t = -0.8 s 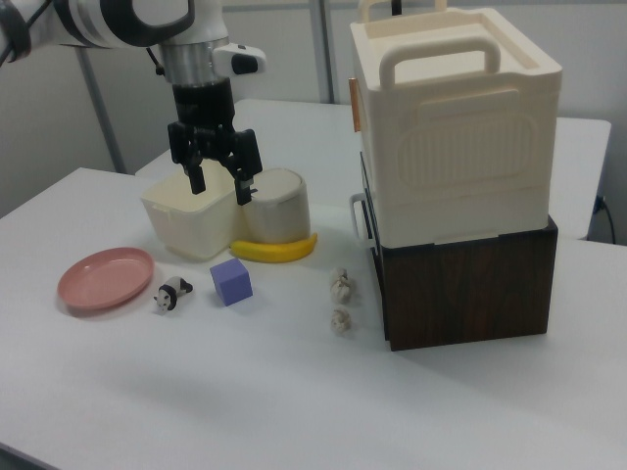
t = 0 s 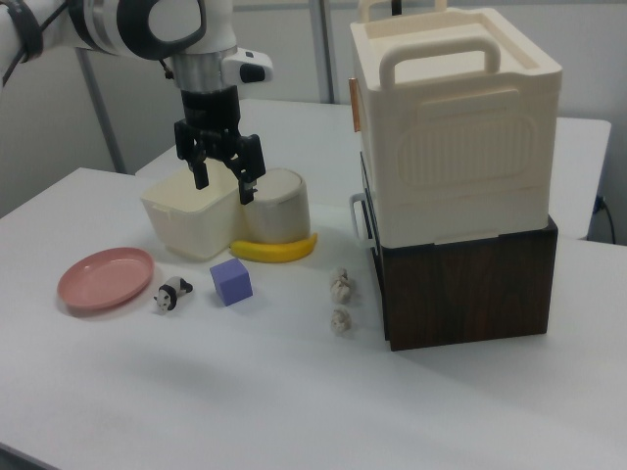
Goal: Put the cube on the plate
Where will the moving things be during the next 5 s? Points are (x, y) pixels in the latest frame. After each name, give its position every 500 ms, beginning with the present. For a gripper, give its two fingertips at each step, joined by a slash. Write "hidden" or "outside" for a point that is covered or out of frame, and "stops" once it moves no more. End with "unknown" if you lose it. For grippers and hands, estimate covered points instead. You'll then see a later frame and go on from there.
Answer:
purple cube: (231, 282) (231, 282) (231, 282) (230, 282) (226, 281) (223, 280) (223, 280) (220, 278) (199, 267) (176, 259) (141, 269)
gripper: (248, 201)/(206, 188) (253, 198)/(212, 186) (264, 220)/(227, 206) (244, 252)/(222, 232) (231, 286)/(211, 267) (231, 287)/(211, 269) (230, 283)/(208, 266) (231, 300)/(209, 283) (227, 298)/(214, 288) (176, 268)/(158, 262) (112, 270)/(94, 264)

